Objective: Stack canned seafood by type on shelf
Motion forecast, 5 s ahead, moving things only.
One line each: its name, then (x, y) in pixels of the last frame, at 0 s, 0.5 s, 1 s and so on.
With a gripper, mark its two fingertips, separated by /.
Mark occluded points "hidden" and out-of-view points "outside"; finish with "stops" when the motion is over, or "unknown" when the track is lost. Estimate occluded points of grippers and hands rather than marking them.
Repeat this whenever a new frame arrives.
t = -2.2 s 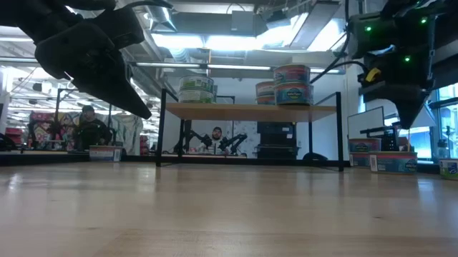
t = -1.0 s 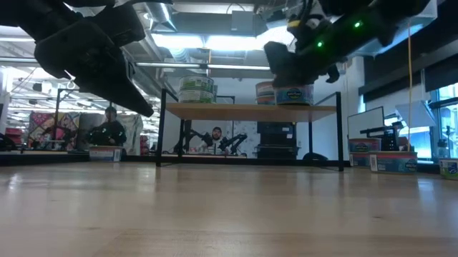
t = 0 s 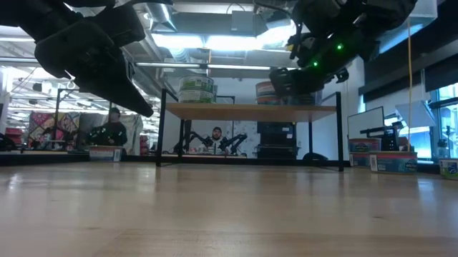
blue and pink seafood can: (393, 163) (393, 163) (393, 163) (393, 163) (387, 163) (348, 163) (289, 163) (262, 163) (257, 163) (255, 163) (252, 161)
robot's left gripper: (151, 114)/(151, 114) (151, 114)/(151, 114) (152, 114)/(152, 114) (152, 114)/(152, 114) (152, 114)/(152, 114) (152, 114)/(152, 114) (153, 112)/(153, 112) (172, 95)/(172, 95) (216, 93)/(222, 87) (238, 135)/(242, 134) (231, 152)/(232, 153)
robot's right gripper: (290, 94)/(291, 94) (277, 70)/(278, 70) (360, 87)/(360, 87) (393, 127)/(393, 126) (390, 155)/(391, 155) (343, 156)/(344, 156) (285, 164)/(285, 164) (250, 148)/(250, 148) (310, 116)/(310, 117) (312, 122)/(312, 122) (312, 122)/(312, 122)

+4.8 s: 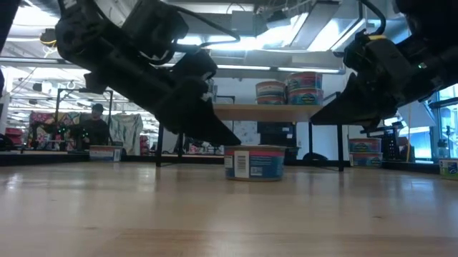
blue and pink seafood can: (255, 163) (248, 158) (248, 158) (248, 158) (248, 158) (247, 160) (246, 160) (244, 159) (243, 160) (241, 157) (239, 153)
robot's left gripper: (236, 147)/(238, 148) (223, 160)/(224, 161) (222, 160)/(223, 161) (222, 160)/(223, 161) (222, 160)/(223, 161) (222, 160)/(223, 161) (220, 162)/(220, 164) (217, 162)/(218, 164) (216, 163)/(217, 165) (217, 162)/(218, 163) (217, 159)/(218, 160)
robot's right gripper: (312, 122)/(312, 123) (312, 122)/(312, 123) (312, 115)/(310, 118) (304, 147)/(281, 118) (291, 169)/(263, 138) (285, 178)/(257, 146) (279, 164)/(254, 132) (278, 164)/(253, 131) (277, 183)/(249, 148) (264, 182)/(240, 146) (259, 173)/(244, 149)

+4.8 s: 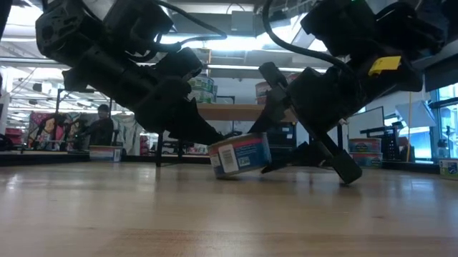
blue and pink seafood can: (240, 155) (238, 151) (246, 91) (257, 56) (270, 86) (272, 92) stops
robot's left gripper: (217, 160)/(218, 162) (205, 140)/(204, 141) (166, 118)/(164, 119) (136, 124)/(133, 123) (131, 129)/(128, 129) (132, 128)/(129, 127) (132, 128)/(129, 127) (138, 121)/(135, 119) (144, 111)/(142, 109) (145, 110)/(143, 107) (153, 122)/(153, 121)
robot's right gripper: (259, 175)/(244, 150) (256, 163)/(243, 138) (255, 97)/(253, 80) (260, 64)/(262, 50) (272, 95)/(273, 84) (272, 102)/(275, 89) (262, 86)/(267, 74) (302, 75)/(298, 71) (383, 116)/(373, 107) (371, 122)/(367, 114) (309, 117)/(306, 114)

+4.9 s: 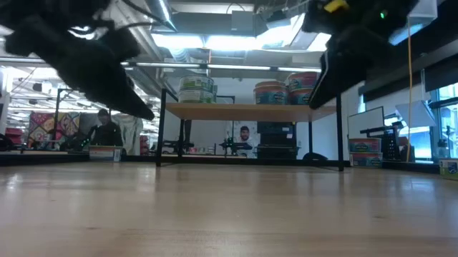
blue and pink seafood can: (105, 153) (105, 153) (105, 153) (105, 153) (105, 153) (105, 153) (105, 153) (104, 154) (99, 154) (96, 155) (118, 158)
robot's left gripper: (153, 118)/(152, 116) (118, 121)/(127, 128) (107, 124)/(120, 131) (110, 132)/(113, 134) (112, 140)/(113, 140) (109, 143)/(109, 143) (108, 145)/(108, 145) (104, 148)/(104, 148) (99, 148)/(99, 148) (89, 149)/(89, 149) (119, 145)/(119, 145)
robot's right gripper: (311, 108)/(310, 106) (310, 152)/(308, 147) (320, 163)/(317, 156) (317, 161)/(315, 155) stops

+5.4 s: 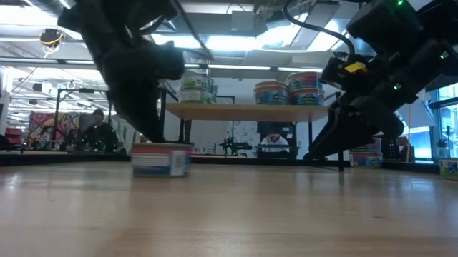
blue and pink seafood can: (162, 160) (215, 163) (244, 164) (244, 164) (244, 164) (245, 164) (252, 159) (255, 157) stops
robot's left gripper: (154, 153)/(154, 153) (214, 161)/(214, 161) (259, 112)/(259, 111) (215, 103)/(214, 95) (180, 145)/(174, 141) (171, 161)/(167, 157) (171, 161)/(167, 157) (197, 138)/(187, 142) (229, 106)/(218, 117) (235, 129)/(205, 165) (242, 142)/(215, 181)
robot's right gripper: (312, 156)/(310, 151) (311, 155)/(309, 151) (307, 149)/(304, 147) (286, 96)/(280, 106) (265, 111)/(262, 119) (262, 144)/(260, 144) (271, 150)/(269, 150) (279, 151)/(276, 151) stops

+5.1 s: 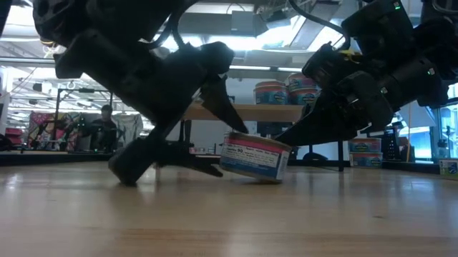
blue and pink seafood can: (255, 157) (258, 154) (260, 151) (257, 112) (260, 72) (267, 65) (269, 74) (268, 76) stops
robot's left gripper: (245, 140)/(220, 179) (254, 144)/(232, 179) (254, 140)/(241, 164) (252, 87)/(253, 102) (254, 57)/(258, 69) (266, 40)/(269, 51) (270, 68)/(271, 79) (266, 71)/(267, 83) (266, 66)/(271, 79) (268, 67)/(275, 77) (256, 46)/(264, 54)
robot's right gripper: (278, 149)/(275, 150) (277, 149)/(275, 149) (280, 137)/(277, 138) (320, 119)/(316, 122) (333, 164)/(330, 164) (327, 163)/(323, 161) (327, 164)/(324, 162) (324, 162)/(321, 160) stops

